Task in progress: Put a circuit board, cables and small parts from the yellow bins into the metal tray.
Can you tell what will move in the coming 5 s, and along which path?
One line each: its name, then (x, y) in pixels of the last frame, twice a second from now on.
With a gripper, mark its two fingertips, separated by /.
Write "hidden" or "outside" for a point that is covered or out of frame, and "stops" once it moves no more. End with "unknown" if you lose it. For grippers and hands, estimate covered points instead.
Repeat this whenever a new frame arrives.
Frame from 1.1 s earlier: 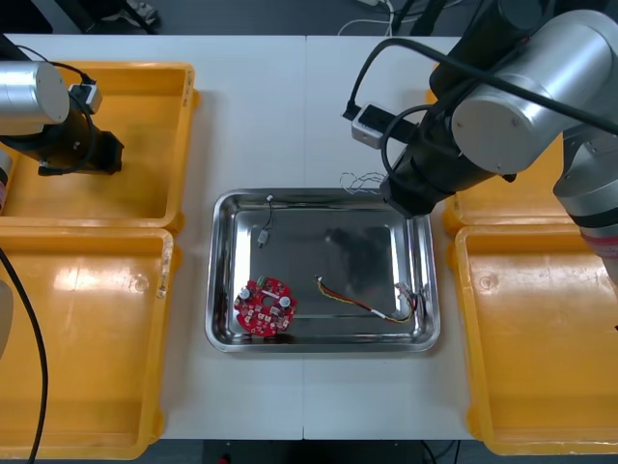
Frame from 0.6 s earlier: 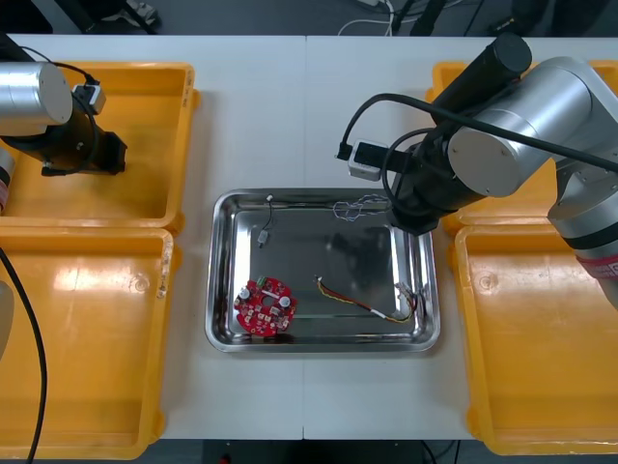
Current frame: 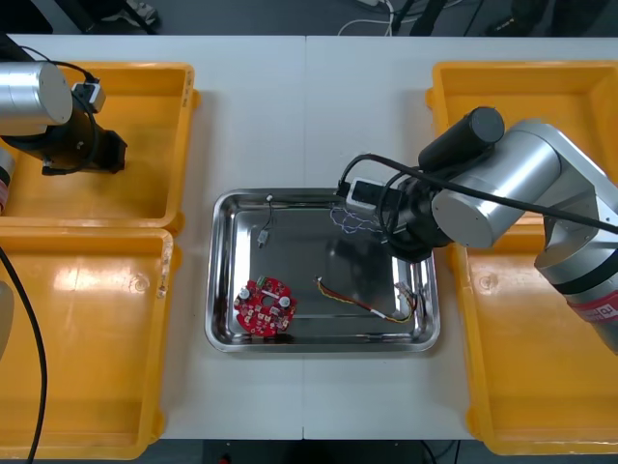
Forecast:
robot's left gripper: (120, 165)/(94, 163) (111, 161)/(107, 161) (107, 165)/(103, 165) (99, 146)/(95, 145) (102, 127)/(97, 126) (186, 139)/(181, 138) (253, 183)/(249, 181) (279, 222)/(275, 221) (280, 230)/(276, 229) (288, 232)/(269, 227) (296, 233)/(267, 227)
robot's right gripper: (391, 228)/(391, 227) (380, 226)/(380, 226) (381, 225)/(381, 225) (377, 239)/(386, 211) (403, 237)/(414, 210) (445, 196)/(461, 172) (513, 172)/(540, 155) (574, 189)/(608, 182) (586, 205)/outside (588, 224)/outside (597, 240)/outside

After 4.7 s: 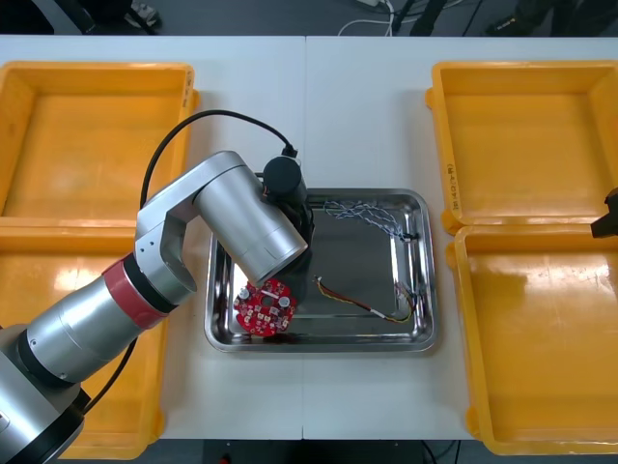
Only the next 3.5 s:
robot's left gripper: (293, 232)/(265, 226) (294, 225)/(264, 219) (261, 209)/(228, 209) (195, 180)/(161, 178) (114, 163)/(79, 160) (63, 213)/(28, 213) (44, 251)/(7, 251) (29, 263)/outside
robot's right gripper: (593, 233)/outside (594, 238)/outside (589, 245)/outside (588, 255)/outside (588, 257)/outside (591, 256)/outside (592, 260)/outside (594, 263)/outside

